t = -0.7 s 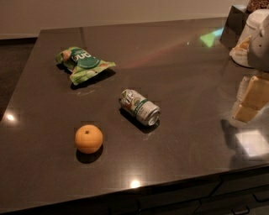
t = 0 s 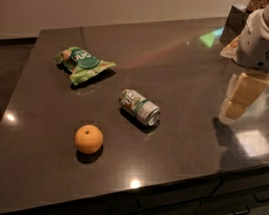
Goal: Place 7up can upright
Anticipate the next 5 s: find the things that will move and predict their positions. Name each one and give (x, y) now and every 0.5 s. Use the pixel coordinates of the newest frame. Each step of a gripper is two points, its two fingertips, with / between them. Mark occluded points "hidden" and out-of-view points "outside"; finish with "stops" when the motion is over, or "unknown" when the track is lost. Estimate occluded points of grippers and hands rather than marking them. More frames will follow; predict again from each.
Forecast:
silver and green 7up can: (140, 107) (140, 107) (140, 107) (140, 107) (140, 107) (140, 107) (140, 107) (140, 107) (140, 100) (141, 88) (145, 78)
robot gripper with tan fingers: (225, 121)/(221, 54) (195, 117)/(197, 56) (164, 113)/(173, 59) (148, 112)/(168, 65) (133, 112)/(163, 72) (121, 113)/(158, 79) (119, 116)/(154, 85) (123, 114)/(146, 92) (127, 104)/(140, 90) (129, 91)/(141, 79) (135, 81)/(144, 70)

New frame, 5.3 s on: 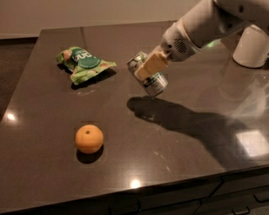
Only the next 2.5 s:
silver and green 7up can: (148, 74) (151, 76) (151, 78) (149, 80) (148, 83) (148, 83)
robot gripper with tan fingers: (138, 77)/(145, 66) (142, 79)/(149, 66) (144, 80)/(152, 66) (143, 83)/(151, 69) (142, 87)/(150, 72) (142, 88)/(150, 73)

